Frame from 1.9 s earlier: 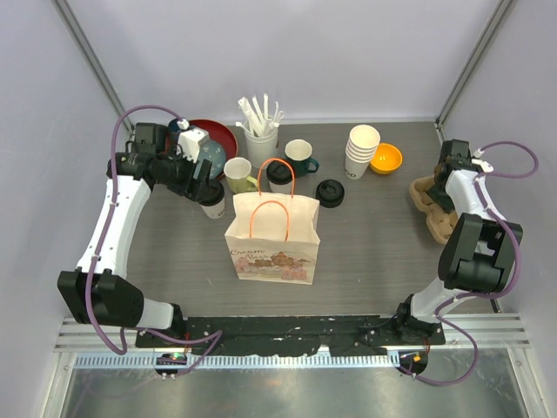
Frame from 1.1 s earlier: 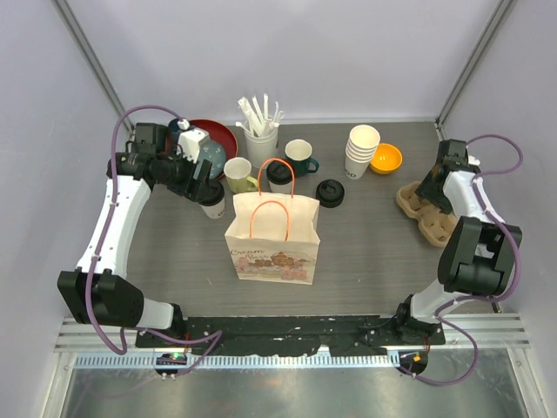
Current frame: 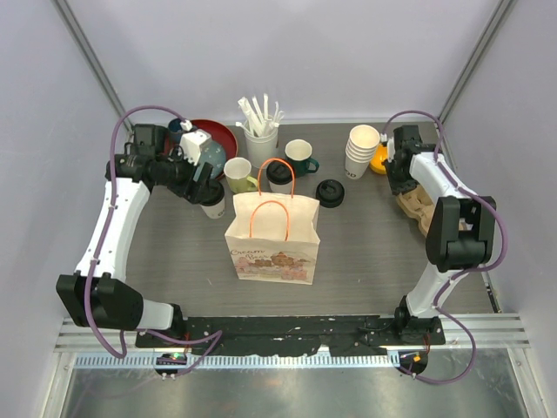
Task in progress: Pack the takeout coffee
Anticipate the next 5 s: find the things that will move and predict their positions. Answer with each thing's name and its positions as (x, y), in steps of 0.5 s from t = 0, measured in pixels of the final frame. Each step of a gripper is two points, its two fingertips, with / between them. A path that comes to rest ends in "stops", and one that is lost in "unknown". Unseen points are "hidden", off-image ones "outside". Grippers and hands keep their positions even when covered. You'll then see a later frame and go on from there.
brown pulp cup carrier: (427, 214) (428, 212) (428, 212) (429, 212) (428, 209) (425, 203) (437, 195) (439, 189) (433, 189) (432, 197) (432, 201)
brown pulp cup carrier: (427, 215) (428, 214) (428, 214) (429, 213) (428, 211) (424, 206) (436, 198) (439, 192) (431, 193) (428, 202) (422, 212)
robot's left gripper: (193, 184)/(211, 196) (193, 185)/(210, 197) (193, 187)/(210, 199) (194, 188)/(211, 200) (194, 189)/(211, 200) (194, 189)/(211, 201) (193, 188)/(211, 200) (193, 188)/(210, 200) (193, 188)/(211, 200) (194, 184)/(212, 195) (268, 152)/(282, 171)
robot's right gripper: (397, 195)/(402, 193) (398, 194)/(402, 193) (397, 195)/(401, 194) (400, 194)/(401, 194) (402, 191)/(402, 191) (412, 183)/(412, 183) (446, 161)/(447, 161) (438, 173)/(438, 173) (458, 168)/(458, 168) (448, 176)/(449, 176) (440, 182)/(441, 182)

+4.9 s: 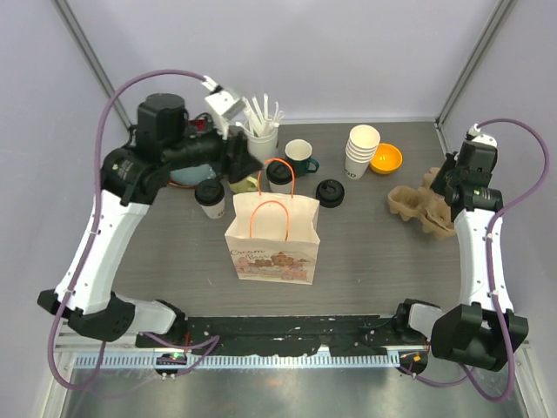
brown pulp cup carrier: (432, 201) (431, 202) (427, 201) (425, 198) (427, 190) (436, 183) (458, 176) (470, 172) (421, 192) (365, 246) (350, 265)
brown pulp cup carrier: (422, 212) (420, 216) (412, 218) (409, 219) (403, 220) (400, 220) (402, 219) (404, 219) (404, 219) hidden (404, 219)
robot's left gripper: (249, 148)/(264, 165) (384, 218)/(383, 248) (401, 208)/(393, 238) (391, 216)/(383, 237) (381, 224)/(379, 228) (383, 224)/(380, 228) (398, 206)/(391, 228) (405, 215)/(397, 243) (329, 184)/(332, 220) (212, 152)/(235, 173) (206, 160)/(228, 178)
robot's right gripper: (440, 182)/(440, 182) (437, 184)/(437, 184) (424, 191)/(424, 191) (421, 191)/(421, 191) (427, 185)/(427, 185) (458, 169)/(458, 169) (469, 168)/(469, 169) (486, 156)/(487, 156) (423, 172)/(424, 173) (361, 223)/(361, 223) (333, 240)/(344, 238)

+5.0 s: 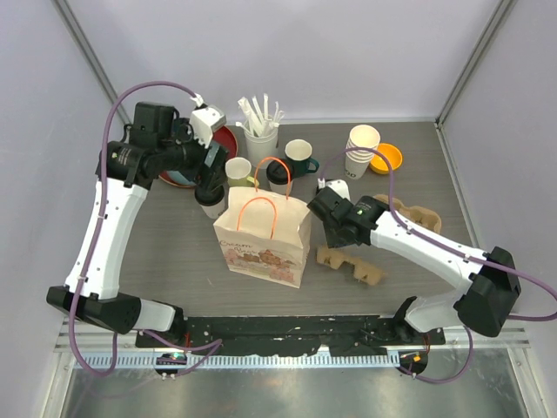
brown pulp cup carrier: (350, 265) (343, 277) (343, 277) (343, 277) (343, 271) (348, 246) (360, 204) (348, 170) (314, 183) (276, 209) (285, 223)
paper bag with orange handles: (264, 236) (262, 236) (262, 236) (262, 236) (262, 236) (262, 236) (262, 236) (263, 234) (267, 239) (272, 245) (277, 242)
robot's left gripper: (206, 160)/(228, 178) (211, 164)/(231, 182) (215, 164)/(233, 184) (217, 164)/(233, 185) (217, 169)/(232, 192) (220, 172)/(234, 194) (236, 170)/(244, 195) (254, 193)/(254, 193) (244, 207)/(244, 207) stops
robot's right gripper: (335, 240)/(344, 238) (337, 241)/(362, 244) (327, 269)/(353, 274) (333, 271)/(354, 277) (339, 266)/(352, 270) (343, 242)/(354, 244) (366, 193)/(379, 195) (358, 156)/(373, 156) (283, 167)/(294, 163) (268, 201)/(277, 197) (283, 218)/(293, 214)

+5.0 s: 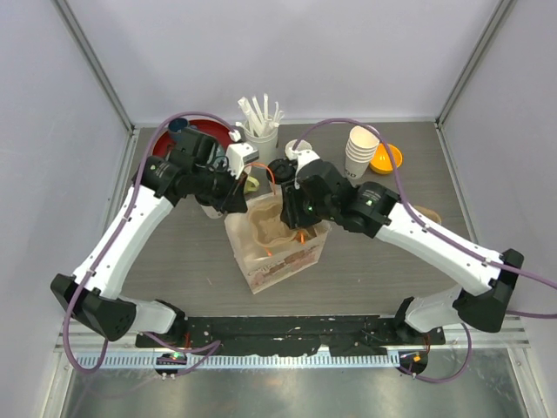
brown pulp cup carrier: (285, 224) (279, 245) hidden hidden hidden hidden hidden (282, 252) stops
robot's left gripper: (246, 208)/(246, 208) (249, 206)/(249, 206) (248, 201)/(249, 201) (247, 204)/(248, 204) (247, 203)/(247, 204) (249, 207)/(249, 208) (248, 208)/(249, 208) (251, 208)/(252, 208) (256, 203)/(258, 206) (248, 178)/(262, 198) (185, 166)/(204, 174)
robot's right gripper: (282, 219)/(293, 214) (275, 248)/(286, 241) (280, 263)/(291, 255) (273, 267)/(290, 257) (268, 268)/(293, 254) (253, 239)/(280, 225) (250, 216)/(278, 200) (257, 202)/(289, 186) (289, 179)/(324, 169) (286, 178)/(320, 166) (283, 170)/(316, 156)

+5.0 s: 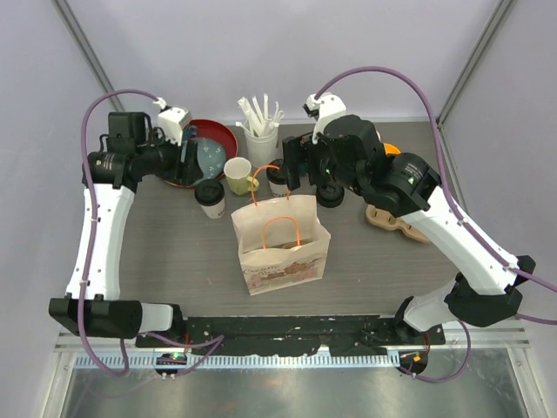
white coffee cup with black lid: (211, 199) (211, 199) (211, 199) (212, 199) (217, 199) (217, 199) (217, 200) (218, 205) (217, 212) (215, 215) hidden
robot's left gripper: (185, 166)/(203, 174) (176, 182)/(195, 180) (175, 189)/(191, 185) (188, 190)/(202, 185) (195, 188)/(208, 183) (198, 190)/(211, 185) (202, 192)/(214, 188) (206, 197)/(213, 194) (203, 202)/(211, 200) (199, 206)/(207, 206) (191, 215)/(199, 219)
robot's right gripper: (283, 169)/(316, 156) (243, 134)/(273, 125) (192, 169)/(211, 162) (196, 170)/(214, 165) (210, 168)/(226, 164) (213, 176)/(229, 172) (214, 178)/(229, 174) (215, 184)/(230, 180) (205, 198)/(221, 187) (189, 211)/(198, 188) (202, 252)/(198, 221)

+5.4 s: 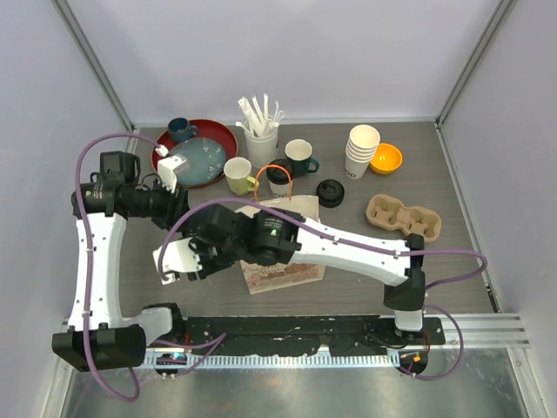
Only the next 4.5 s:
white coffee cup with black lid: hidden hidden hidden hidden hidden hidden (230, 174) (251, 153) (299, 178) (292, 199)
robot's left gripper: (190, 218)/(198, 223) (191, 218)/(198, 224) (192, 217)/(199, 224) (192, 217)/(199, 224) (194, 217)/(200, 223) (188, 206)/(203, 218) (177, 180)/(198, 192) (211, 184)/(224, 201) (258, 227)/(264, 256) (255, 244)/(257, 259)
robot's right gripper: (204, 259)/(200, 245) (208, 251)/(203, 238) (206, 250)/(202, 242) (209, 244)/(206, 237) (208, 241)/(208, 241) (211, 233)/(211, 233) (218, 215)/(218, 215) (282, 157)/(283, 156) (319, 184)/(319, 184) (299, 209)/(299, 209)

